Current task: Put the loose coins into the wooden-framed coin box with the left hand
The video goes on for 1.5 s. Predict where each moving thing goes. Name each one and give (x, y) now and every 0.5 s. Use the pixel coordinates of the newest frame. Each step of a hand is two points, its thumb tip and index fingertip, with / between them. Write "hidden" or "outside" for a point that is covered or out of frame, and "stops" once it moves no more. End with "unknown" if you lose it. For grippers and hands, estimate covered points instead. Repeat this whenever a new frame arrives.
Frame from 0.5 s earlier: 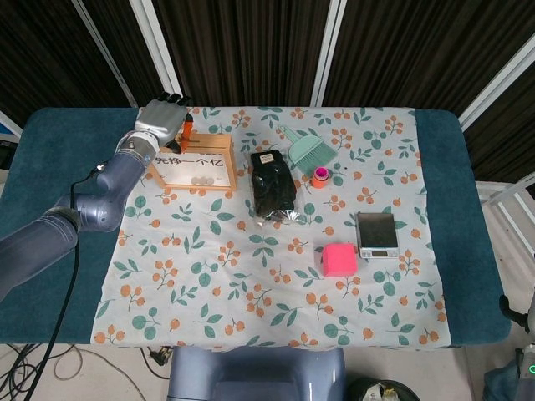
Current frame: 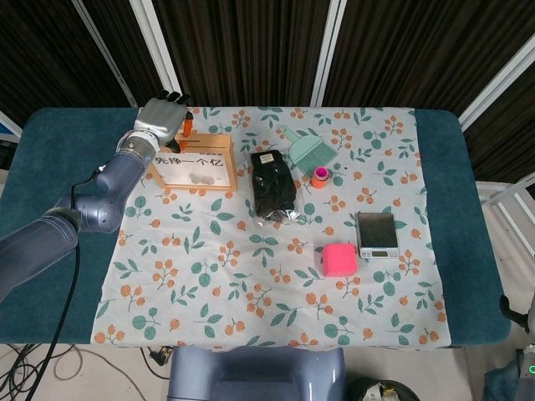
left robot hand: (184, 143)/(186, 134) (192, 129)/(195, 119) (132, 175)/(140, 144) (81, 245)/(87, 211)
right robot hand: (503, 297)/(533, 261) (506, 297)/(533, 259) (492, 287)/(518, 242) (469, 283)/(479, 233)

